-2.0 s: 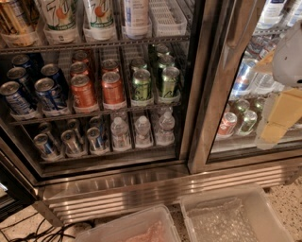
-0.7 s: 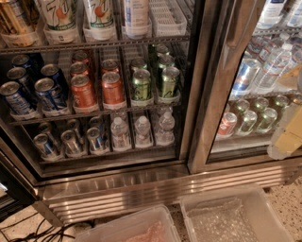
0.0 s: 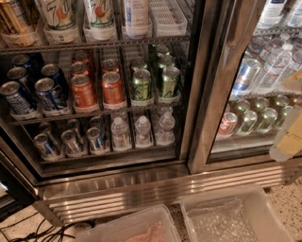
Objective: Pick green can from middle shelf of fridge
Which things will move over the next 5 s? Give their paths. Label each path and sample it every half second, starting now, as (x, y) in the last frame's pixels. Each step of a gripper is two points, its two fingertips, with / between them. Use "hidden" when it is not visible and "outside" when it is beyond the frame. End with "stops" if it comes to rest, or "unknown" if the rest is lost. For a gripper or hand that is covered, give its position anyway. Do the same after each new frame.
robot gripper: (275, 157)/(283, 84) outside outside outside outside (299, 160)/(292, 83) (290, 172)/(287, 90) (242, 184)/(246, 107) (209, 189)/(218, 119) (199, 187)/(212, 122) (165, 183)/(194, 130)

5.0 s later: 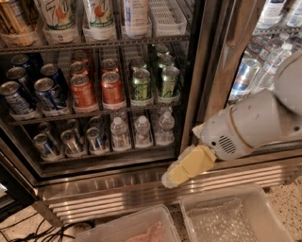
robot gripper: (165, 183)/(194, 130) (154, 178)/(189, 131) (148, 173)/(186, 131) (152, 160)/(186, 126) (158, 146)/(188, 119) (156, 137)/(185, 114) (156, 129)/(183, 109) (157, 124)/(184, 106) (158, 116)/(183, 99) (157, 112)/(181, 97) (155, 109)/(178, 94)

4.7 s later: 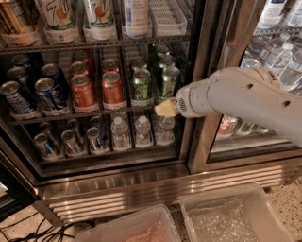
robot gripper: (157, 110)/(181, 95) (153, 108)/(177, 93) (157, 106)/(179, 91) (163, 103)/(183, 89) (166, 100)/(185, 87) (163, 97)/(184, 84) (160, 96)/(182, 83) (159, 96)/(181, 83) (159, 95)/(181, 83) (158, 95)/(180, 83) (155, 96)/(178, 83)

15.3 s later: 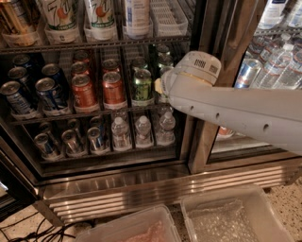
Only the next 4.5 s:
green can: (168, 83) (168, 83) (168, 83) (168, 83) (168, 82) (170, 83) (174, 83) (169, 96) (165, 108) (161, 116)
robot gripper: (157, 85)/(177, 81) (157, 85)/(177, 81) (157, 85)/(177, 81) (157, 84)/(177, 80) (157, 84)/(177, 79) (159, 83)/(179, 78) (162, 81)/(183, 76) (157, 92)/(179, 86) (152, 104)/(175, 97) (149, 111)/(172, 104)

